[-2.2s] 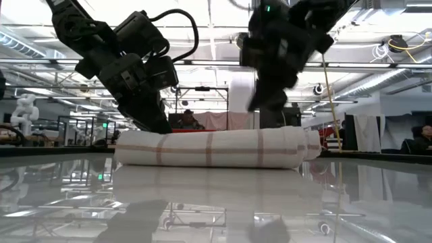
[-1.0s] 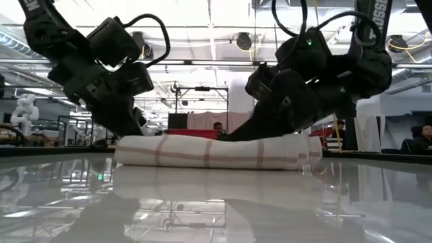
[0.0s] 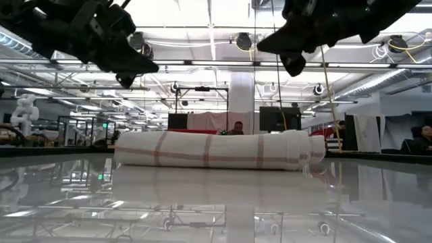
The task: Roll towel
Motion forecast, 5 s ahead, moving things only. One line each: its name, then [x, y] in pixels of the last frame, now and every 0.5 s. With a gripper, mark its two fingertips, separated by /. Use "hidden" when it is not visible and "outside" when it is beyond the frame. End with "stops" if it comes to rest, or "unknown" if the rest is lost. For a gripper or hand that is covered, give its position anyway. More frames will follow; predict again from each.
robot's left gripper: [158, 66]/[158, 66] [146, 71]/[146, 71] [135, 84]/[135, 83] [130, 82]/[130, 82] [121, 73]/[121, 73] [116, 67]/[115, 67] [111, 63]/[111, 63] [107, 59]/[107, 59] [107, 54]/[107, 54] [108, 59]/[108, 59] [110, 68]/[110, 68]
robot's right gripper: [256, 48]/[256, 48] [281, 61]/[281, 61] [319, 77]/[319, 77] [327, 80]/[327, 80] [331, 60]/[331, 60] [341, 52]/[341, 52] [349, 43]/[349, 43] [355, 38]/[355, 38] [355, 48]/[355, 48] [351, 53]/[351, 53] [345, 57]/[345, 57]

